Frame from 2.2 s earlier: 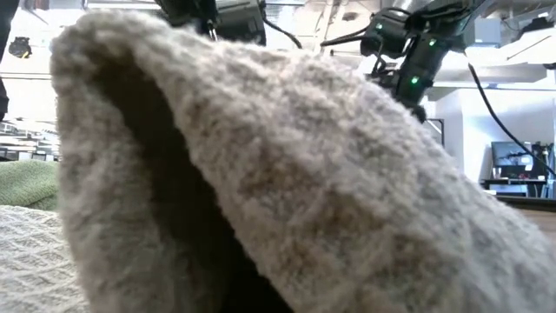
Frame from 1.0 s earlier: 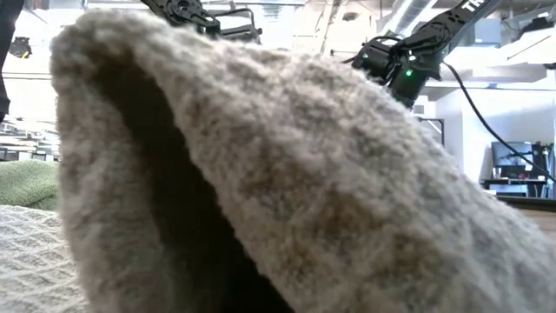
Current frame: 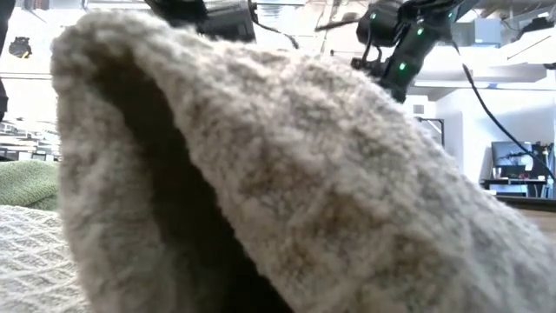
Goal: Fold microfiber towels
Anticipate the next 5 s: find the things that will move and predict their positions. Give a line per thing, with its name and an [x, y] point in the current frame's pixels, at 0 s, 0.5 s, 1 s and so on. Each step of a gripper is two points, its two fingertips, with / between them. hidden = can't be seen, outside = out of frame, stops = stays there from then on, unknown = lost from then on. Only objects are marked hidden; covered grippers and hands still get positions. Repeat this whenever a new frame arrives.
robot's left gripper: [214, 160]/[216, 163] [204, 182]/[204, 187] [194, 192]/[195, 199] [201, 189]/[201, 189] [258, 150]/[258, 150] [291, 135]/[291, 135] [338, 127]/[338, 127] [365, 134]/[365, 134] [368, 134]/[368, 135] [372, 127]/[377, 132] [334, 103]/[337, 105]
robot's right gripper: [360, 135]/[362, 133] [358, 108]/[358, 109] [357, 107]/[357, 108] [364, 96]/[363, 97] [374, 91]/[373, 92] [375, 91]/[374, 93] [378, 93]/[377, 95] [381, 90]/[381, 91] [383, 85]/[383, 87] [383, 85]/[383, 87] [397, 98]/[392, 98]

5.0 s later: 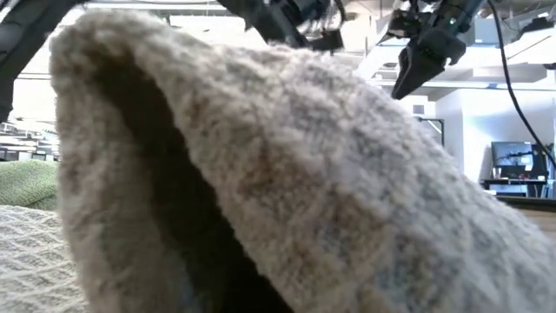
beige waffle towel: hidden hidden hidden hidden hidden hidden hidden [499, 160] [527, 182] hidden hidden
robot's left gripper: [334, 103]/[337, 105] [284, 34]/[285, 32] [256, 15]/[256, 12] [255, 16]/[255, 13] [255, 16]/[255, 13] [252, 18]/[251, 15] [249, 20]/[248, 17] [249, 20]/[248, 17] [250, 19]/[249, 15] [253, 13]/[250, 7] [253, 13]/[250, 7]
robot's right gripper: [397, 98]/[392, 98] [388, 143]/[377, 140] [384, 188]/[372, 183] [374, 198]/[364, 193] [378, 211]/[366, 207] [374, 213]/[370, 210] [388, 184]/[388, 184] [470, 126]/[469, 126] outside outside outside

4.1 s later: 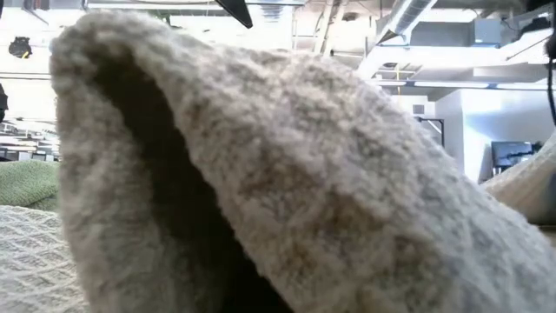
robot's left gripper: [250, 18]/[249, 14] [253, 13]/[250, 7] [253, 13]/[250, 7] [253, 13]/[250, 7] [244, 19]/[240, 12] [199, 47]/[199, 41] [160, 141]/[162, 141] [159, 182]/[162, 184] [162, 194]/[166, 196] [209, 194]/[211, 197] [198, 156]/[200, 159]
robot's right gripper: outside outside outside outside outside outside outside/[544, 32] [477, 32]/[450, 60] [448, 50]/[428, 70] [445, 53]/[426, 72] [444, 53]/[425, 72]

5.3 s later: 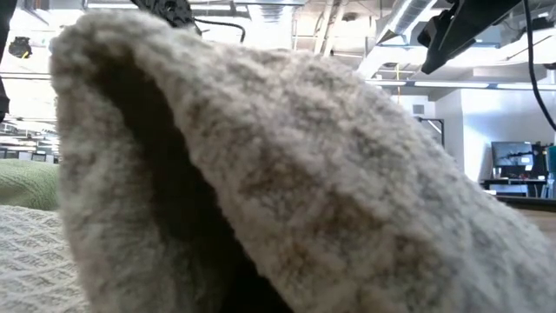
green microfiber towel: [71, 185] [83, 187] [96, 188] [108, 190] [113, 190] [113, 190] [113, 190] [113, 190] [113, 190] [114, 190] [116, 186]
robot's left gripper: [166, 169]/[166, 171] [177, 192]/[178, 194] [209, 201]/[210, 204] [246, 174]/[247, 177] [161, 131]/[166, 134] [104, 143]/[110, 149] [85, 171]/[90, 179] [74, 182]/[79, 191] [77, 182]/[81, 192] [84, 191]/[84, 192] [128, 153]/[128, 153]
robot's right gripper: [444, 53]/[425, 72] [443, 52]/[424, 71] [441, 51]/[423, 70] [441, 50]/[422, 70] [420, 59]/[406, 75] [411, 60]/[398, 74] [409, 60]/[397, 74] [409, 60]/[397, 74] [406, 57]/[394, 72] [402, 55]/[390, 70] [329, 105]/[330, 113]

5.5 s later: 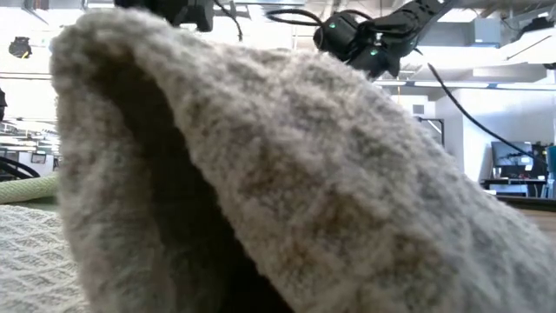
green microfiber towel: [120, 181] [123, 177] [126, 172] [130, 166] [137, 158] [169, 137] [191, 128] [213, 118] [235, 109] [266, 111] [283, 110]
robot's left gripper: [158, 121]/[158, 121] [198, 111]/[198, 111] [210, 87]/[210, 87] [204, 69]/[204, 69] [200, 40]/[200, 40] [196, 10]/[196, 10] outside outside outside [198, 10]/[198, 10] [224, 7]/[224, 7]
robot's right gripper: [288, 137]/[293, 139] [251, 124]/[250, 122] [223, 113]/[219, 108] [234, 118]/[223, 113] [249, 136]/[237, 131] [261, 149]/[252, 146] [266, 153]/[260, 151] [266, 154]/[266, 153] [308, 87]/[308, 87] [345, 49]/[345, 49] [352, 31]/[352, 31]

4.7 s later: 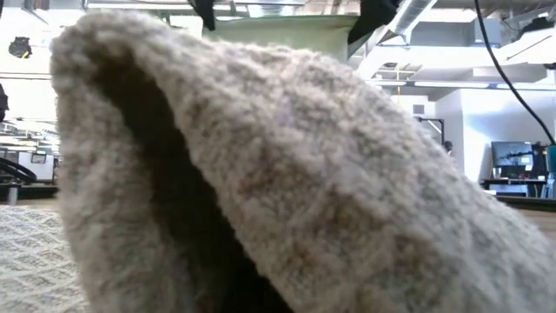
green microfiber towel: [275, 113] [288, 109] [306, 127] [324, 145] [334, 156] hidden hidden hidden hidden hidden hidden
robot's left gripper: [208, 23]/[208, 23] [224, 11]/[224, 11] [204, 45]/[204, 45] [185, 97]/[185, 97] [200, 105]/[200, 105] [196, 138]/[196, 138] [195, 157]/[195, 157] [197, 158]/[199, 159] [197, 151]/[201, 156] [188, 142]/[184, 142] [199, 163]/[196, 167]
robot's right gripper: [349, 43]/[349, 43] [358, 35]/[359, 35] [385, 86]/[385, 86] [432, 118]/[432, 118] [405, 133]/[405, 133] [383, 146]/[383, 146] [366, 168]/[366, 168] [363, 171]/[364, 169] [362, 161]/[364, 156] [363, 124]/[365, 122] [361, 112]/[361, 111]

